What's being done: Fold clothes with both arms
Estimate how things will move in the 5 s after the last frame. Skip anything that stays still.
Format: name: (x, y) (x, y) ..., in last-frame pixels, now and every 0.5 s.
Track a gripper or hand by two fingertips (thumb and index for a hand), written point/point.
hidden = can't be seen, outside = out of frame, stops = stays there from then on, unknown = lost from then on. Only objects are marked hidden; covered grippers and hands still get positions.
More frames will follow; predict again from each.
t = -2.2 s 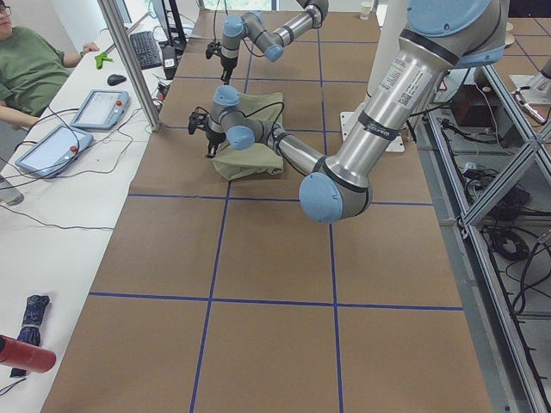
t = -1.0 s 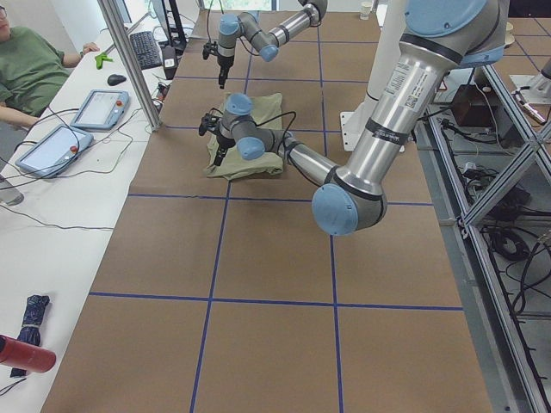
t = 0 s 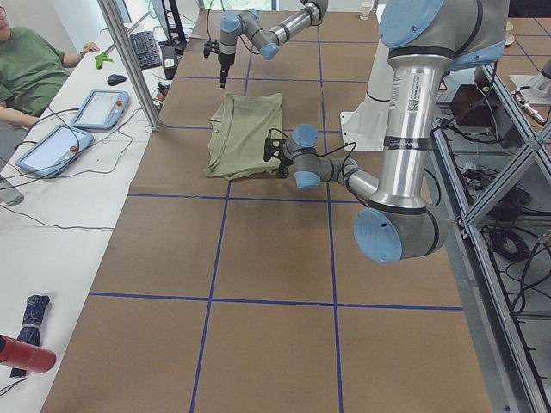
olive green shirt: (246, 137) (246, 137) (244, 138) (238, 140) (231, 144) (222, 151) (212, 157) stops
robot's left gripper: (278, 175)/(279, 158) (279, 172)/(280, 159) (279, 169)/(279, 164) (271, 171)/(272, 169) (225, 185)/(226, 184) (181, 190)/(182, 189) (160, 186)/(164, 182) (165, 187)/(177, 171) (168, 189)/(181, 173) stops
robot's right gripper: (222, 88)/(226, 77) (222, 88)/(226, 77) (223, 89)/(226, 78) (223, 89)/(226, 78) (224, 90)/(227, 78) (224, 90)/(227, 78) (223, 91)/(227, 81) (220, 109)/(226, 99) (224, 124)/(230, 114) (227, 127)/(231, 119) (229, 127)/(231, 122)

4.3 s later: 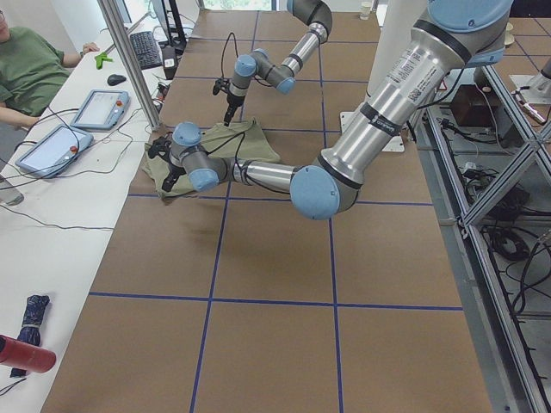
olive green shirt: (211, 158) (211, 158) (211, 158) (214, 156) (228, 146) (243, 136) (255, 127) stops
hand on the left: (40, 121)/(41, 126) (40, 121)/(41, 126) (40, 121)/(41, 126) (40, 120)/(42, 125) (42, 117)/(44, 121) (45, 113)/(47, 118) (47, 109)/(49, 114) stops
hand on the right: (91, 51)/(99, 49) (91, 51)/(99, 49) (91, 51)/(99, 49) (89, 51)/(97, 50) (79, 54)/(86, 56) (69, 57)/(75, 62) (61, 60)/(65, 67) (62, 65)/(65, 72) (62, 70)/(65, 77) stops
robot's right gripper: (226, 126)/(231, 117) (229, 127)/(231, 122) (230, 128)/(232, 123) (231, 126)/(231, 126) (233, 123)/(234, 123) (261, 109)/(261, 109) (285, 99)/(285, 99) (291, 104)/(291, 98) (298, 108)/(296, 95) (307, 108)/(301, 98) (308, 110)/(303, 102)

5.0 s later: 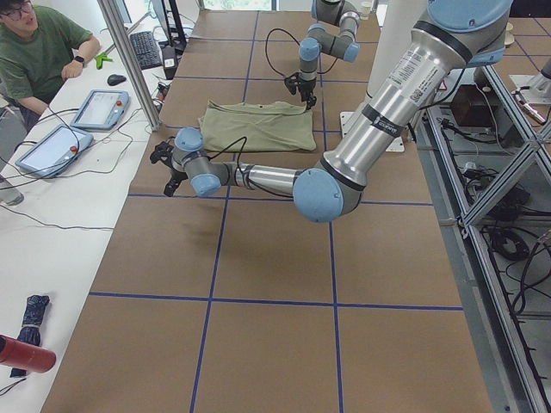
hand on the left: (48, 106)/(48, 112) (48, 100)/(50, 106) (47, 95)/(52, 100) (42, 83)/(44, 85) (32, 64)/(28, 60) (22, 45)/(12, 35) (21, 64)/(13, 58) (23, 98)/(20, 100) (25, 126)/(26, 134) (24, 131)/(25, 138) (24, 134)/(24, 141)
robot's right gripper: (308, 110)/(303, 102) (310, 110)/(306, 104) (306, 107)/(306, 106) (308, 98)/(308, 98) (320, 103)/(320, 102) (313, 105)/(312, 95) (304, 107)/(300, 93) (306, 107)/(301, 94) (305, 106)/(300, 93) (301, 97)/(297, 82) (294, 94)/(291, 80)

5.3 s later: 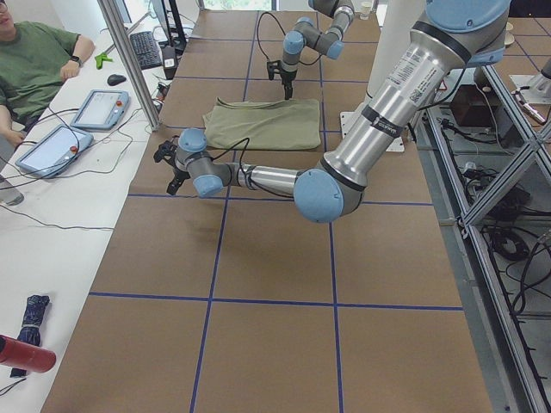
hand on the right: (60, 74)/(63, 81) (55, 53)/(55, 54) (51, 31)/(48, 28) (39, 21)/(32, 15) (26, 22)/(17, 15) (24, 24)/(16, 16) stops
robot's left gripper: (173, 193)/(186, 177) (174, 193)/(187, 177) (175, 193)/(187, 176) (175, 191)/(188, 174) (176, 190)/(189, 173) (180, 188)/(193, 172) (181, 187)/(193, 171) (181, 186)/(194, 170) (181, 186)/(194, 170) (186, 179)/(198, 163) (221, 159)/(225, 140)
robot's right gripper: (286, 100)/(283, 86) (281, 106)/(278, 93) (276, 96)/(274, 82) (267, 84)/(265, 70) (252, 96)/(251, 82) (248, 101)/(248, 88) (249, 102)/(248, 89) (249, 104)/(248, 91) (251, 101)/(249, 87) (245, 87)/(242, 74) (250, 84)/(251, 75)

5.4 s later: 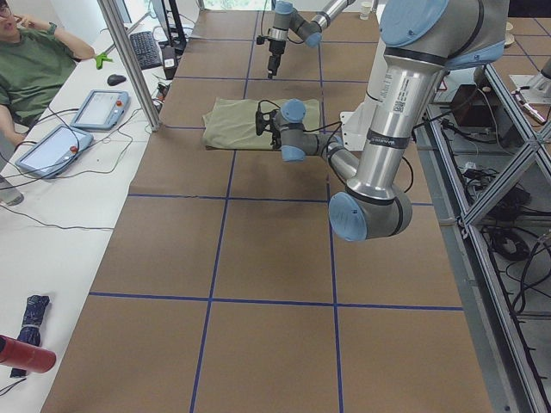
robot's left gripper: (271, 145)/(270, 125) (307, 144)/(303, 126) (319, 147)/(314, 129) (316, 147)/(311, 131) (316, 150)/(311, 134) (315, 149)/(311, 136) (315, 148)/(312, 137) (314, 143)/(313, 141) (314, 140)/(314, 139) stops
robot's right gripper: (269, 80)/(273, 77) (284, 87)/(289, 86) (287, 84)/(293, 84) (288, 84)/(294, 83) (288, 84)/(294, 83) (288, 84)/(294, 83) (288, 84)/(294, 83) (288, 85)/(295, 84) (293, 91)/(302, 90) (300, 102)/(311, 99) (306, 109)/(317, 105)

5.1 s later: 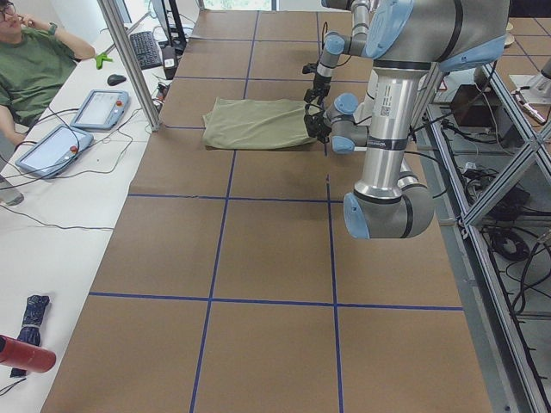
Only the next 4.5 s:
olive green shirt: (263, 124) (263, 124) (263, 124) (263, 124) (263, 122) (266, 124) (271, 127) (273, 129) (269, 130) (266, 131)
robot's left gripper: (314, 137)/(314, 136) (314, 136)/(314, 136) (314, 136)/(314, 136) (314, 136)/(314, 136) (318, 127)/(317, 126) (331, 99)/(331, 98) (304, 111)/(304, 110) (270, 129)/(270, 128) (253, 138)/(253, 138) (245, 138)/(245, 137)
robot's right gripper: (306, 110)/(318, 106) (307, 111)/(317, 107) (307, 114)/(316, 110) (308, 115)/(312, 114) (310, 108)/(311, 107) (318, 82)/(319, 81) (303, 85)/(304, 85) (275, 103)/(275, 103) (257, 113)/(257, 112) (251, 111)/(251, 110)

